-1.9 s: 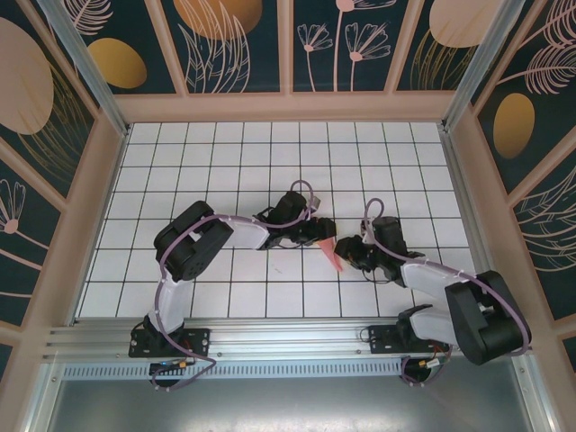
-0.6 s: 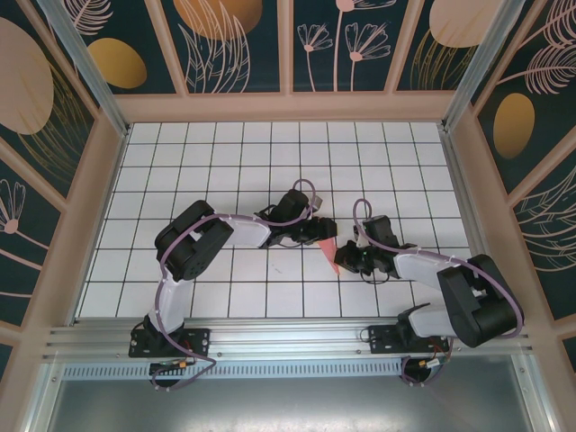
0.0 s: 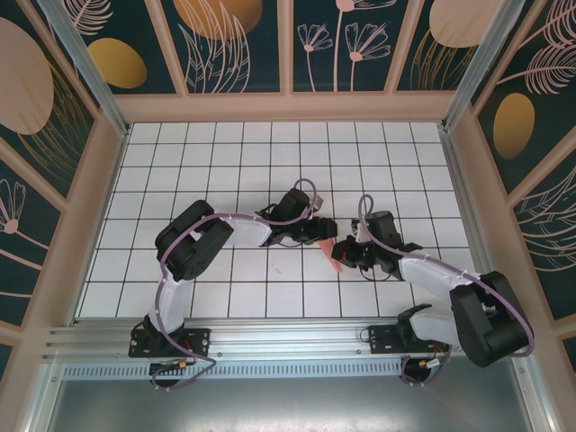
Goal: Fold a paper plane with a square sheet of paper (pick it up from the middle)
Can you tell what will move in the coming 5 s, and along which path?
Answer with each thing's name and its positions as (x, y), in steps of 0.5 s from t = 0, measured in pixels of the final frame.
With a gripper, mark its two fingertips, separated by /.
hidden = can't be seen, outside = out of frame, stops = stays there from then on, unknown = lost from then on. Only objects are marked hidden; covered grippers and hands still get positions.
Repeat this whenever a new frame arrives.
robot's left gripper: (326, 236)/(337, 233) (326, 236)/(337, 233) (326, 236)/(337, 233) (326, 237)/(337, 233) (327, 237)/(337, 233) (327, 237)/(337, 234) (327, 237)/(337, 234) (327, 236)/(337, 233) (321, 230)/(331, 228) (319, 225)/(328, 222) (312, 208)/(323, 205)
robot's right gripper: (331, 254)/(331, 254) (333, 258)/(333, 258) (333, 252)/(333, 252) (332, 261)/(332, 261) (334, 262)/(335, 262) (337, 266)/(337, 267) (337, 259)/(337, 259) (331, 259)/(331, 259) stops

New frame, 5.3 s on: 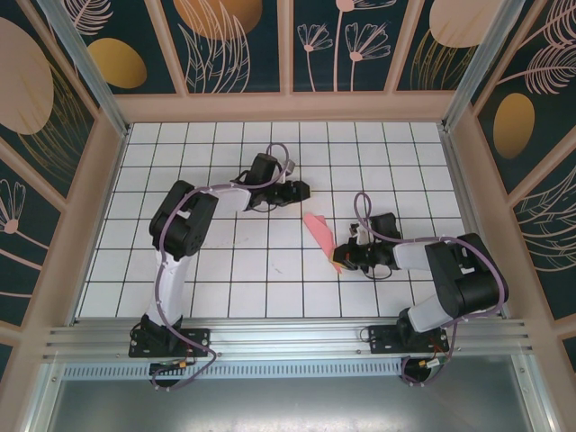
robot's left gripper: (300, 198)/(311, 194) (320, 222)/(326, 221) (320, 228)/(328, 226) (303, 210)/(311, 208) (301, 202)/(308, 199) (326, 235)/(333, 233) (324, 234)/(332, 232) (323, 231)/(331, 230) (314, 222)/(323, 220) (313, 217)/(323, 216) (302, 206)/(314, 205)

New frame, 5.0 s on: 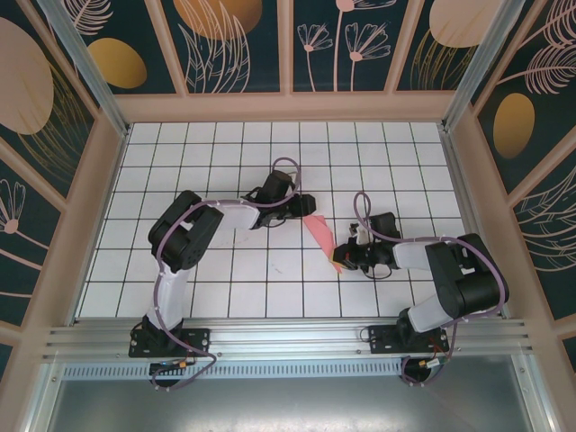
robot's left gripper: (303, 207)/(314, 205) (305, 217)/(316, 214) (308, 232)/(320, 227) (309, 235)/(321, 230) (305, 237)/(317, 231) (297, 236)/(307, 230) (296, 242)/(302, 240) (298, 242)/(302, 241) (298, 242)/(302, 241) (297, 242)/(303, 241) (292, 228)/(300, 226)
robot's right gripper: (332, 260)/(332, 260) (335, 256)/(336, 257) (342, 243)/(347, 245) (336, 247)/(341, 250) (331, 249)/(331, 249) (321, 248)/(323, 248) (318, 249)/(322, 248) (326, 221)/(327, 221) (321, 236)/(321, 236) (323, 242)/(323, 242) (325, 242)/(325, 242)

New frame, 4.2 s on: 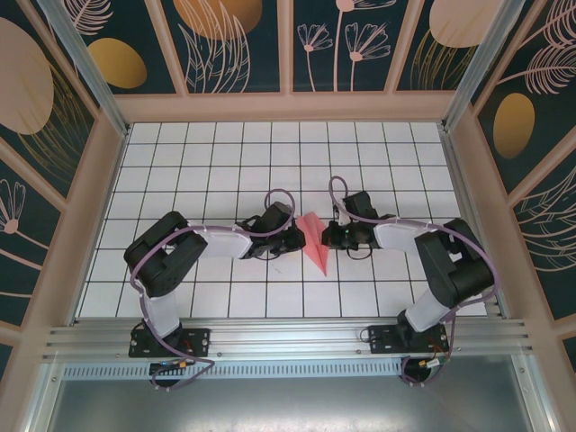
pink folded paper plane: (314, 239) (315, 239) (316, 239) (317, 239) (317, 239) (317, 239) (316, 238) (315, 236) (301, 227) (288, 220) (288, 220)
robot's left gripper: (297, 242)/(302, 241) (295, 241)/(304, 239) (304, 226)/(308, 225) (305, 238)/(307, 237) (305, 238)/(308, 237) (305, 238)/(308, 237) (303, 239)/(307, 237) (283, 226)/(286, 224) (250, 220)/(255, 217) (238, 227)/(243, 224) (231, 227)/(239, 223)
robot's right gripper: (323, 241)/(323, 241) (324, 241)/(324, 241) (325, 242)/(325, 242) (325, 241)/(327, 241) (314, 241)/(325, 243) (314, 250)/(326, 251) (317, 249)/(323, 249) (319, 247)/(319, 247) (301, 232)/(301, 232) (285, 230)/(293, 230) (291, 197)/(308, 196)

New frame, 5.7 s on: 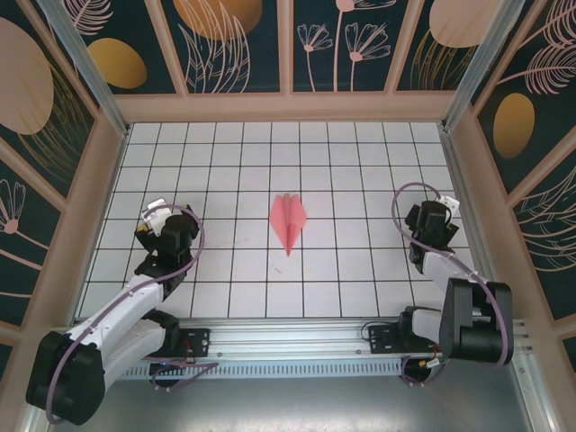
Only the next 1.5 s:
robot's left gripper: (147, 224)/(179, 209) (140, 223)/(172, 212) (150, 202)/(183, 195) (145, 201)/(177, 193)
robot's right gripper: (421, 210)/(445, 223) (393, 192)/(415, 197) (387, 194)/(416, 197) (387, 193)/(417, 196)

